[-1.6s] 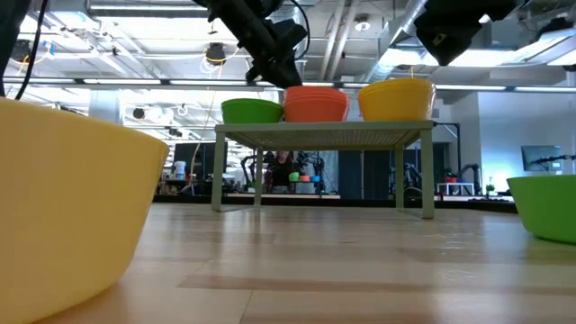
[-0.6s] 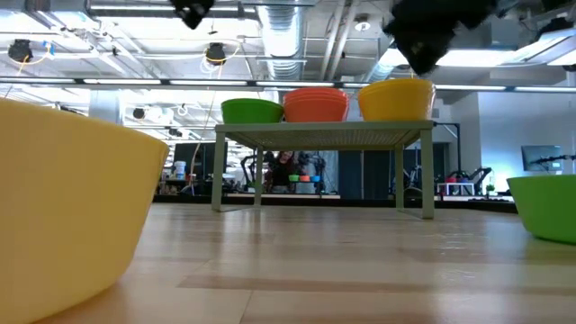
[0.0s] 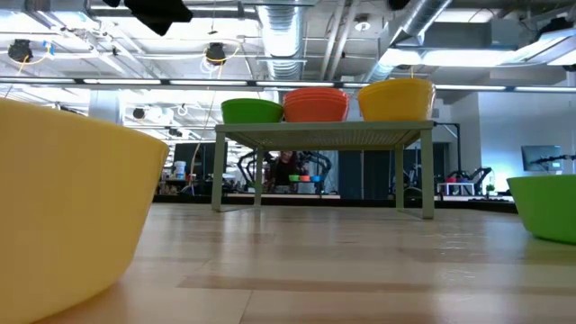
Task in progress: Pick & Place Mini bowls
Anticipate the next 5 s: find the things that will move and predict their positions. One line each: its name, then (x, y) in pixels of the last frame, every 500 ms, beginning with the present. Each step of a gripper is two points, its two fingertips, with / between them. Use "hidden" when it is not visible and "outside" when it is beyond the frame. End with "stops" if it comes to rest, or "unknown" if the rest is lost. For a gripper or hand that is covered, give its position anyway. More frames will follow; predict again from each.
green bowl: (565, 209) (565, 209) (565, 209) (547, 196) (457, 141) (336, 119) (310, 113) (305, 98) (289, 76) (257, 45) (233, 26)
robot's left gripper: (189, 17)/(178, 7) (189, 19)/(179, 7) (191, 15)/(181, 2) (191, 13)/outside outside (264, 6)/outside (279, 31)/(268, 21) (278, 74)/(267, 67) (263, 65)/(262, 64) (226, 51)/(225, 51) outside
robot's right gripper: outside outside/(565, 67) outside outside (449, 75)/(449, 75) (345, 75)/(345, 75) (330, 80)/(330, 80) (317, 44)/(317, 44) (305, 37)/(304, 40) (335, 22)/(328, 37) (443, 11)/(428, 20)

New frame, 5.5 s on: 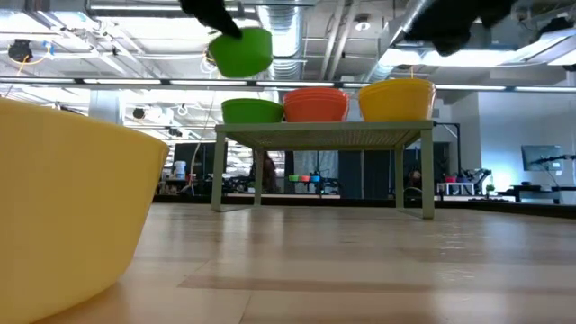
green bowl: (240, 52) (248, 95) (248, 101) (248, 107) (248, 109) (248, 109) (249, 109) (253, 109) stops
robot's left gripper: (239, 36)/(239, 36) (248, 85)/(248, 85) (249, 90)/(248, 90) (255, 84)/(253, 83) (222, 47)/(222, 46) (199, 108)/(199, 108) (220, 121)/(220, 121) (224, 110)/(224, 110) (191, 11)/(191, 10) (160, 44)/(152, 40) (157, 62)/(150, 58)
robot's right gripper: (414, 22)/(407, 32) (406, 43)/(400, 51) (406, 43)/(400, 51) (406, 43)/(400, 51) (406, 43)/(400, 51) (404, 43)/(399, 52) (394, 40)/(390, 47) (393, 37)/(389, 46) outside outside outside

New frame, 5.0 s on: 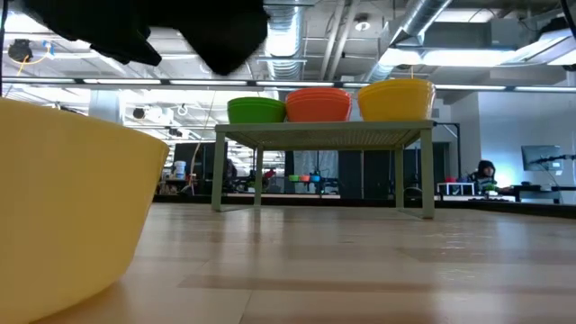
yellow bowl: (45, 209) (58, 210) (164, 171) (315, 42) (394, 32) (403, 66) (398, 81) (393, 95) stops
robot's left gripper: (157, 62)/(150, 58) (159, 58)/(152, 53) (161, 55)/(154, 50) (162, 52)/(155, 47) (164, 49)/(157, 43) (165, 46)/(158, 39) (167, 41)/(160, 35) (177, 36)/(172, 30) outside outside outside
robot's right gripper: outside (109, 152)/(111, 164) (185, 170)/(184, 170) outside (397, 3)/(397, 3) (400, 44)/(400, 44) (397, 54)/(397, 55) (400, 40)/(398, 44) outside/(421, 0) (461, 11)/(454, 17) (476, 37)/(468, 42)

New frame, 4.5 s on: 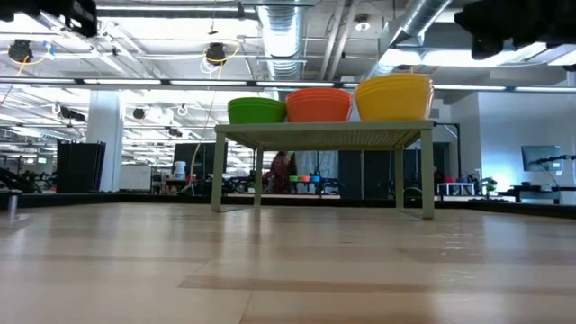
robot's left gripper: outside outside (128, 45)/(128, 45) (136, 45)/(135, 45) stops
robot's right gripper: (461, 11)/(454, 17) (476, 37)/(468, 42) (475, 39)/(467, 45) (472, 49)/(464, 56) (468, 67)/(459, 72) stops

